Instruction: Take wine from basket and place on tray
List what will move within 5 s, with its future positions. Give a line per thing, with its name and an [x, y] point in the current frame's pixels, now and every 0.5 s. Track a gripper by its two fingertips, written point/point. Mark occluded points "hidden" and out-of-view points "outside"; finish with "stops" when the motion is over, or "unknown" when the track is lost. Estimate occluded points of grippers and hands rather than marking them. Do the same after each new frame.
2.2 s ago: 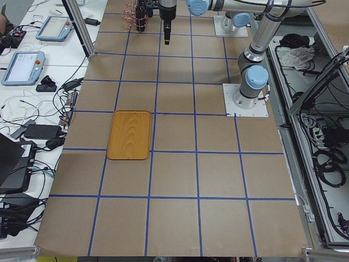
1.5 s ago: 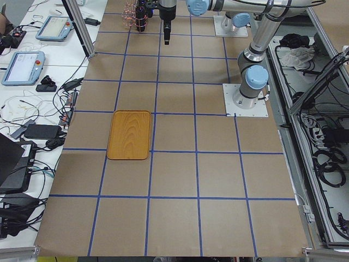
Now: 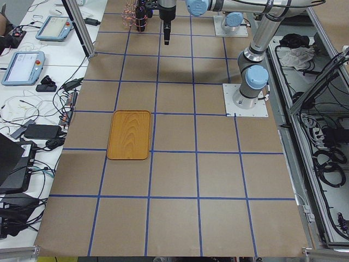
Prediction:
dark wine bottle: [142, 11] [142, 11] [142, 11] hidden hidden hidden hidden hidden [180, 44] [179, 46] [179, 47]
robot's left gripper: [167, 45]/[167, 34] [167, 45]/[167, 34] [167, 45]/[167, 34] [167, 45]/[167, 34] [167, 45]/[167, 34] [166, 45]/[166, 34] [166, 47]/[166, 36] [164, 50]/[164, 39] [162, 55]/[162, 44] stops
robot's right gripper: outside outside outside outside outside outside [175, 1]/outside [181, 19]/[182, 17] [182, 34]/[185, 31] [182, 36]/[185, 33] [182, 37]/[186, 31]

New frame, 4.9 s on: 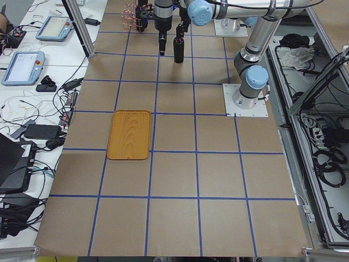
dark wine bottle: [179, 47] [180, 47] [180, 47] [180, 47] [180, 47] [180, 47] [180, 47] [180, 47] [175, 48] [169, 48] [159, 59]
robot's left gripper: [162, 55]/[163, 44] [163, 56]/[163, 44] [164, 54]/[164, 42] [169, 39]/[170, 27] [178, 32]/[179, 21] [180, 33]/[182, 23] [179, 36]/[181, 27] [180, 36]/[181, 30] [181, 37]/[182, 33] [175, 35]/[176, 32] [156, 45]/[157, 42]
robot's right gripper: [182, 37]/[186, 32] [179, 35]/[185, 27] [171, 15]/[175, 7] outside outside stops

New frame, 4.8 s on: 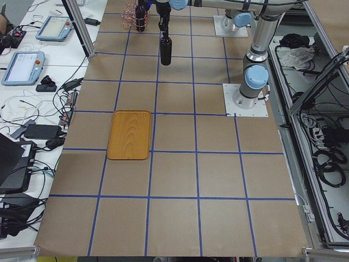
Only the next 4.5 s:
dark wine bottle: [166, 49] [151, 71] [136, 94] [124, 114] [125, 123] stops
robot's left gripper: [165, 36]/[166, 32] [147, 59]/[148, 54] [127, 82]/[129, 77] [122, 104]/[124, 99] [123, 112]/[125, 107] [123, 113]/[125, 107] [130, 95]/[134, 80] [147, 59]/[149, 46] [159, 38]/[160, 27] [164, 36]/[165, 24]

